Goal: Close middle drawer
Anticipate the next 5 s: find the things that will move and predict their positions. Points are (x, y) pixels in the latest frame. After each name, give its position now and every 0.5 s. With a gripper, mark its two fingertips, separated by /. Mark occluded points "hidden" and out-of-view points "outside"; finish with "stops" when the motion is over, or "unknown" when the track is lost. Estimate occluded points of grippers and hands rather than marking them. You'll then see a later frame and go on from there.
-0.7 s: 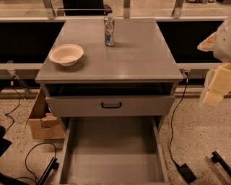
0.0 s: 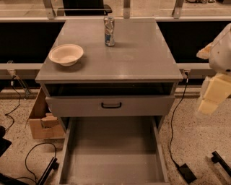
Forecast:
robot gripper: (197, 55)/(200, 115) (191, 99)/(199, 131) (184, 144)/(198, 148) (180, 167)/(194, 172) (179, 168)/(190, 173) outside outside outside outside outside outside

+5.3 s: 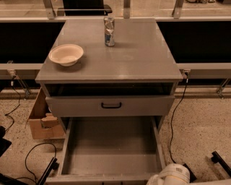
grey drawer with black handle: (113, 149) (112, 144) (112, 138) (112, 134) (112, 132) (112, 129) (112, 128) stops
robot gripper: outside outside outside (141, 157)/(140, 160) (140, 148)/(140, 152) (140, 141)/(140, 145) (141, 140)/(140, 143) (141, 139)/(140, 145) (141, 136)/(139, 148) (140, 138)/(139, 148) (140, 141)/(139, 148)

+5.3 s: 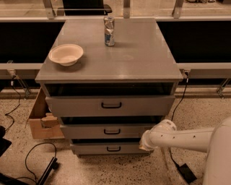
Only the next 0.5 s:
robot gripper: (140, 142)/(139, 148) (141, 151)/(141, 158)

